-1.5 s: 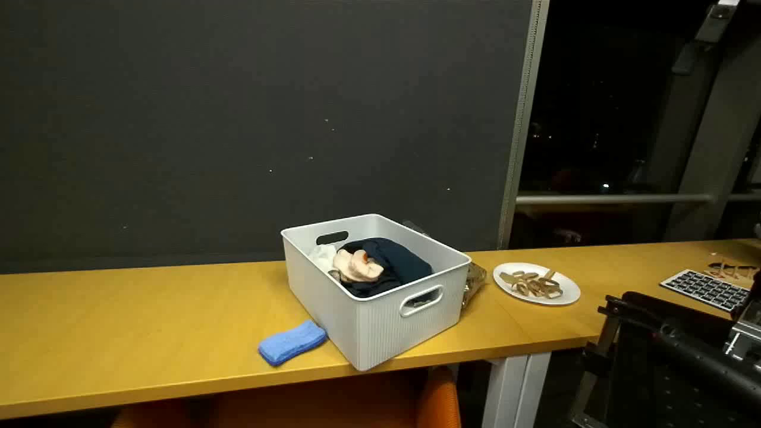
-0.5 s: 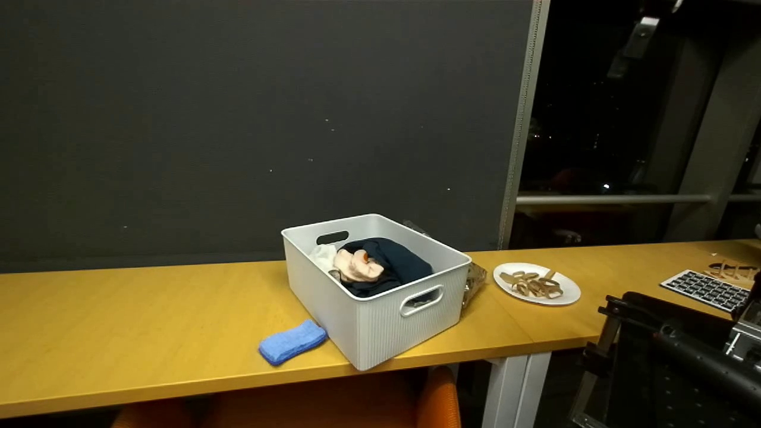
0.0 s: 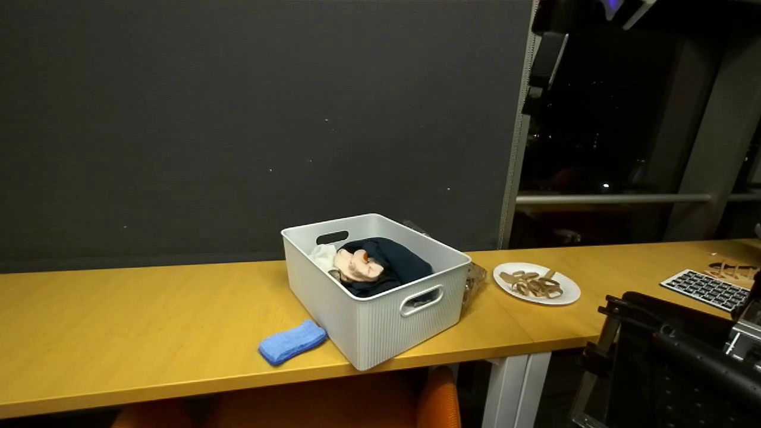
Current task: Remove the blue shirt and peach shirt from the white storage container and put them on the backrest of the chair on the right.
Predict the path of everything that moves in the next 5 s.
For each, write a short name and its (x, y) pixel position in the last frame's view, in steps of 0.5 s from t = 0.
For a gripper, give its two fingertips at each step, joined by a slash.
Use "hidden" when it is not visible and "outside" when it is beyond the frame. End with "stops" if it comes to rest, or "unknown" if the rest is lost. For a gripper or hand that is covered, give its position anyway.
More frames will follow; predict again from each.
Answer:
dark blue shirt: (386, 266) (386, 266) (386, 266) (386, 266) (386, 266) (386, 266) (387, 267) (388, 265) (385, 259) (376, 254) (361, 265)
peach shirt: (360, 270) (360, 270) (360, 270) (360, 270) (360, 270) (360, 270) (360, 270) (360, 271) (362, 276) (375, 284) (386, 290)
gripper: (548, 113)/(547, 114) (488, 165)/(481, 177) (459, 203)/(452, 220) (445, 225)/(440, 245) (421, 236)/(418, 258) (408, 239)/(405, 262) (401, 249)/(399, 262) (400, 252)/(399, 256) (385, 230)/(384, 233) (360, 210)/(359, 214) (348, 207)/(347, 212)

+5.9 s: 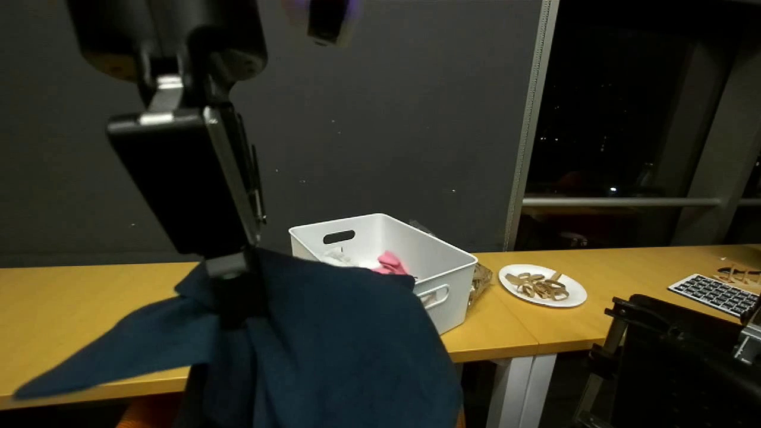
dark blue shirt: (303, 366) (311, 388) hidden hidden hidden hidden hidden hidden hidden hidden hidden
gripper: (261, 300)/(259, 309) outside outside outside (124, 320)/(98, 373) (249, 165)/(249, 175) (344, 100)/(342, 102) (413, 101)/(408, 102) (417, 150)/(412, 155) (401, 188)/(394, 201) (389, 206)/(382, 223)

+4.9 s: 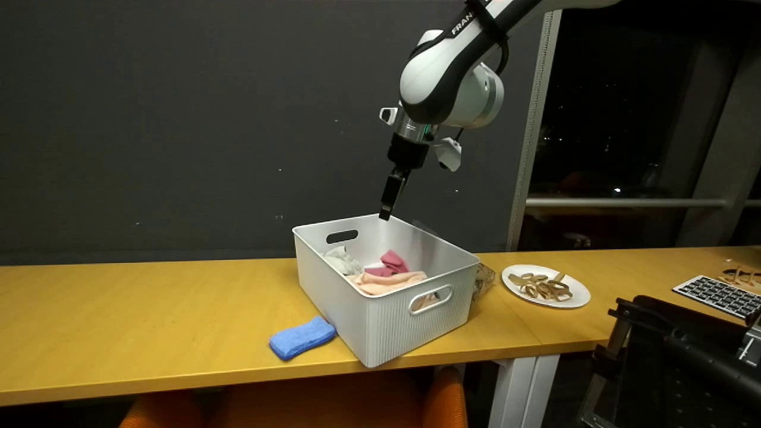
peach shirt: (388, 290) (388, 290) (388, 290) (388, 290) (388, 290) (390, 293) (387, 288) (369, 259) (329, 237) (292, 238) (330, 299)
gripper: (392, 203)/(384, 219) (387, 215)/(380, 233) (380, 237)/(376, 256) (375, 253)/(372, 275) (371, 267)/(369, 289) (376, 283)/(375, 295) (372, 280)/(372, 281) (357, 246)/(357, 246) (318, 168)/(318, 168) (268, 164)/(268, 165) (316, 224)/(316, 225)

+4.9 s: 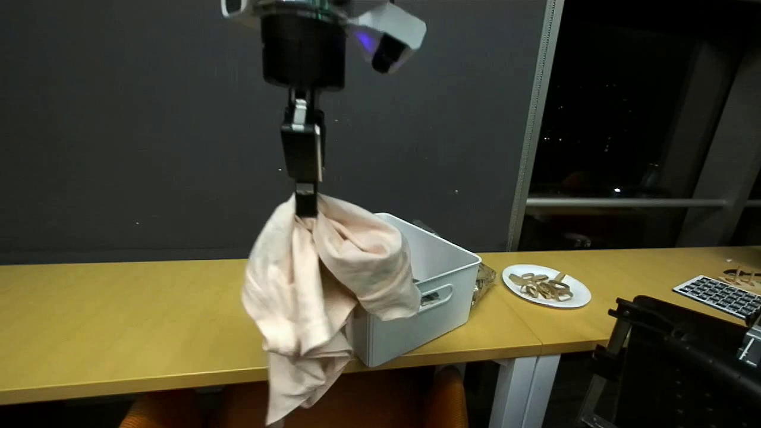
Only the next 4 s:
peach shirt: (323, 289) (369, 366) (386, 413) (377, 424) hidden hidden hidden hidden hidden
gripper: (306, 212)/(306, 213) (362, 293)/(362, 295) (378, 367)/(379, 369) outside outside outside outside (246, 262)/(265, 298) (303, 149)/(307, 169)

